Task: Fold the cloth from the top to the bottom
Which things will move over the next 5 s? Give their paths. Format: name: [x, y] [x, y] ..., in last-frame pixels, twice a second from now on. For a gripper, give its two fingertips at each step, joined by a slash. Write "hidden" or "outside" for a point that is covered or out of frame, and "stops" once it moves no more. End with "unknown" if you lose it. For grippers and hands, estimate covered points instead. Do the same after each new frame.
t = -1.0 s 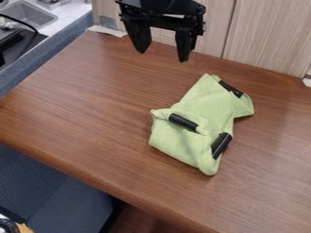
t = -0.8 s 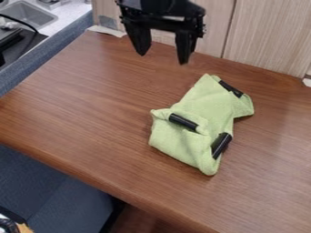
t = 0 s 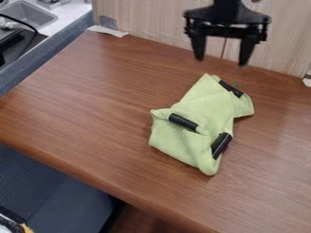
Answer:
green cloth with black tape: [202, 123] [202, 123] [202, 123] [202, 123] [202, 124] [204, 122] [208, 118] [204, 125] [200, 131] [198, 133] [198, 133]
black robot gripper: [200, 60]/[242, 66] [224, 75]/[263, 79] [229, 92]/[264, 99] [226, 94]/[253, 102] [228, 96]/[244, 102] [236, 92]/[245, 95] [237, 87]/[247, 88] [212, 108]/[223, 110] [187, 130]/[198, 131] [172, 135]/[189, 137] [164, 128]/[190, 133]

